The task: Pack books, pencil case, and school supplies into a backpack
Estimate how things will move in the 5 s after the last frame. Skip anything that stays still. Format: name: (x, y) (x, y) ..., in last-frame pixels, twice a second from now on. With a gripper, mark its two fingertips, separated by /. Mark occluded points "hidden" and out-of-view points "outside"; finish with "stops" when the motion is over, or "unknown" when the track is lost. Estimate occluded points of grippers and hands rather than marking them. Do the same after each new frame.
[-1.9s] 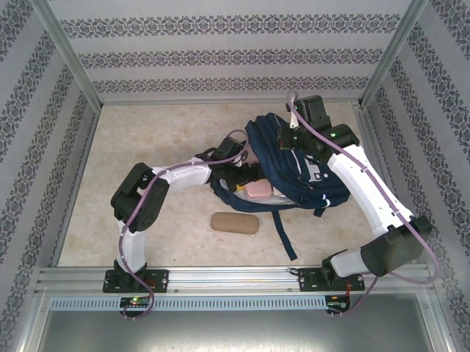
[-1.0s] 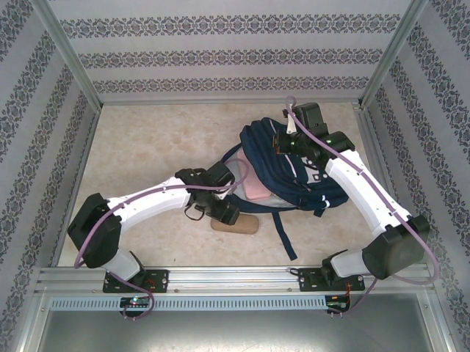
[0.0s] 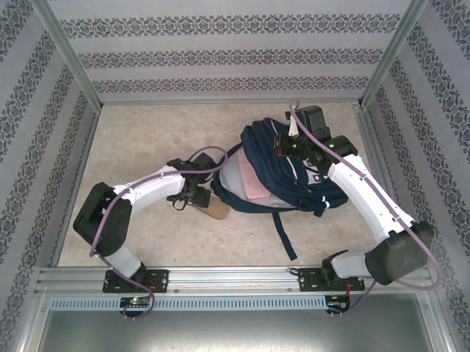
brown oblong case: (207, 204) (203, 202) (201, 201) (209, 195) (224, 185) (239, 175) (252, 172) (257, 177) hidden hidden hidden
left gripper: (202, 209)/(210, 195) (196, 211)/(211, 195) (194, 212)/(213, 195) (203, 205)/(221, 190) (217, 193)/(235, 183) (230, 182)/(249, 175) (242, 178)/(261, 173) (241, 179)/(261, 171) (236, 161)/(242, 152) (245, 149)/(244, 141) (256, 152)/(257, 146)
right gripper: (276, 147)/(279, 147) (276, 149)/(279, 149) (276, 150)/(279, 150) (277, 150)/(280, 150) (279, 149)/(282, 149) (281, 149)/(284, 149) (283, 149)/(286, 149) (282, 154)/(285, 152) (277, 170)/(280, 163) (278, 191)/(280, 181) (286, 209)/(288, 199)

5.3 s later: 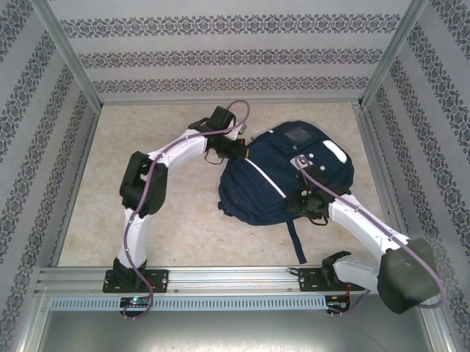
navy blue backpack: (284, 173) (262, 167) (239, 161) (245, 166) (244, 166) (247, 161) (250, 157) (253, 154) stops
left gripper: (246, 158)/(248, 153) (242, 175)/(246, 170) (237, 192)/(244, 187) (257, 199)/(260, 189) (205, 190)/(210, 183) (209, 194)/(218, 188) (212, 195)/(220, 189) (214, 195)/(221, 189) stops
right gripper: (289, 210)/(292, 202) (280, 176)/(283, 166) (272, 142)/(274, 131) (272, 144)/(275, 134) (271, 188)/(273, 178) (276, 183)/(278, 174) (278, 173)/(281, 163) (267, 184)/(268, 173) (239, 206)/(240, 195) (230, 207)/(230, 199) (234, 207)/(234, 201)

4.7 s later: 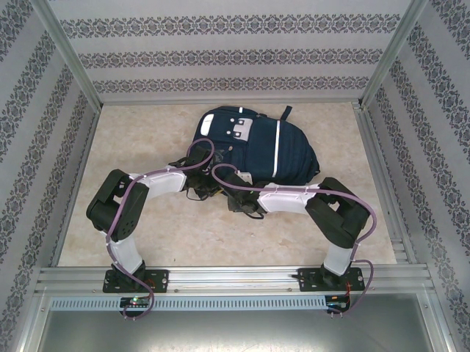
navy blue backpack: (254, 153) (254, 153) (234, 154) (221, 155) (219, 154) (216, 154) (212, 154) (207, 157) (206, 157) (206, 158) (200, 158)
left gripper: (216, 194)/(222, 188) (215, 194)/(222, 188) (183, 186)/(190, 179) (173, 182)/(184, 169) (190, 190)/(200, 179) (206, 198)/(215, 189) (197, 201)/(208, 189) (172, 200)/(187, 182) (181, 202)/(195, 187) (198, 205)/(210, 194) (170, 204)/(181, 191)
right gripper: (231, 206)/(231, 199) (236, 208)/(236, 202) (253, 208)/(253, 202) (255, 206)/(255, 201) (253, 206)/(253, 201) (251, 207)/(251, 202) (243, 208)/(243, 202) (230, 209)/(230, 204) (227, 209)/(227, 204) (228, 209)/(228, 204) (234, 188)/(234, 183)

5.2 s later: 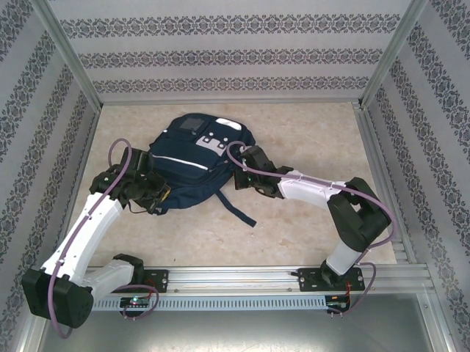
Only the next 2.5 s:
navy blue backpack: (198, 158) (213, 155) (230, 154) stops
left gripper: (159, 203)/(169, 190) (196, 197)/(209, 184) (206, 192)/(230, 171) (146, 172)/(165, 164) (121, 175)/(159, 171) (128, 172)/(165, 169)
right gripper: (236, 180)/(236, 175) (256, 159)/(256, 153) (276, 152)/(283, 145) (297, 163)/(333, 163) (303, 167)/(343, 167) (304, 164)/(343, 165)

